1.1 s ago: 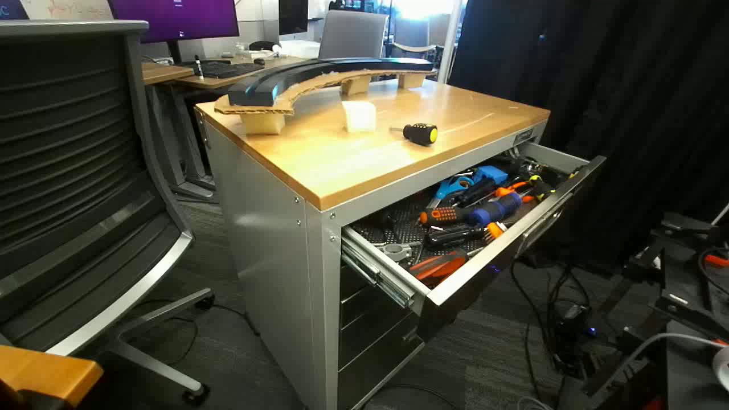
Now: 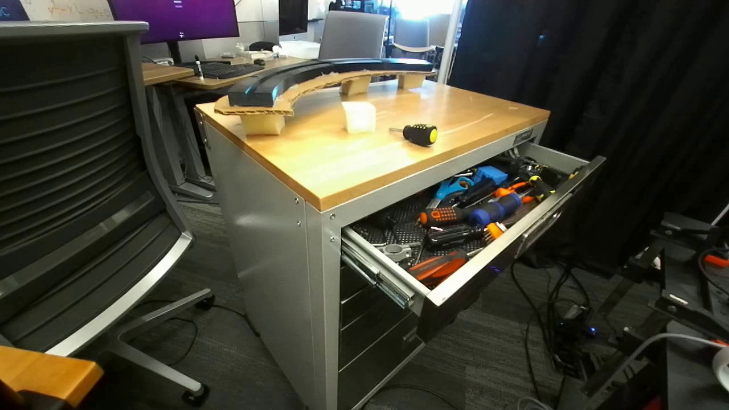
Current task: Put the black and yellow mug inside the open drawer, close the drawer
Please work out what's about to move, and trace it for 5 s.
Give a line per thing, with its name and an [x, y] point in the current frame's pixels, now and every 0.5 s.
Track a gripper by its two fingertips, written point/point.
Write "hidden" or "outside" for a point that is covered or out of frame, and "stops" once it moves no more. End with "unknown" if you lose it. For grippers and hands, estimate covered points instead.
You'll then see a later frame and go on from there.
black and yellow screwdriver: [418, 134] [418, 134] [418, 134] [418, 134] [419, 134] [430, 173] [441, 211] [449, 237] [449, 237] [447, 236] [430, 229]
metal tool drawer with black front: [473, 224] [473, 224] [473, 224] [473, 224] [473, 224] [473, 224] [473, 224] [473, 224] [473, 224] [472, 224] [457, 219]
gripper: outside [516, 55]/[500, 43] [458, 109]/[435, 112] [436, 124]/[411, 129] [424, 135]/[412, 139] [461, 156]/[455, 160] [480, 150]/[475, 154] [537, 158]/[527, 171] [603, 206]/[594, 221] [553, 215]/[553, 216] [531, 203]/[531, 205]

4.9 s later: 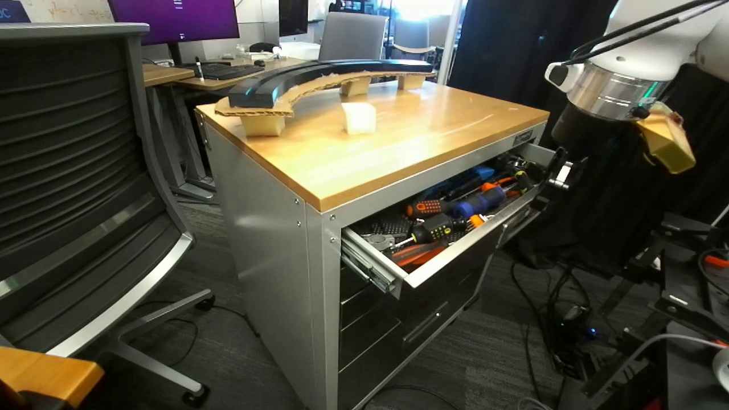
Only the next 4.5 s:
black and yellow screwdriver: [431, 230] [425, 226] [434, 231] [444, 237] [448, 239] [444, 238] [420, 223] [396, 208] hidden hidden
metal tool drawer with black front: [458, 220] [454, 217] [461, 220] [470, 223] [473, 224] [469, 224] [451, 215] [434, 207] stops
gripper: [535, 205]/[534, 207] [492, 200]/[491, 202] [483, 179]/[482, 181] [528, 166]/[527, 168] [609, 206]/[607, 209] [559, 233]/[558, 234] [511, 215]/[510, 216] [461, 177]/[460, 178] [454, 167]/[451, 169] [473, 130]/[462, 139]

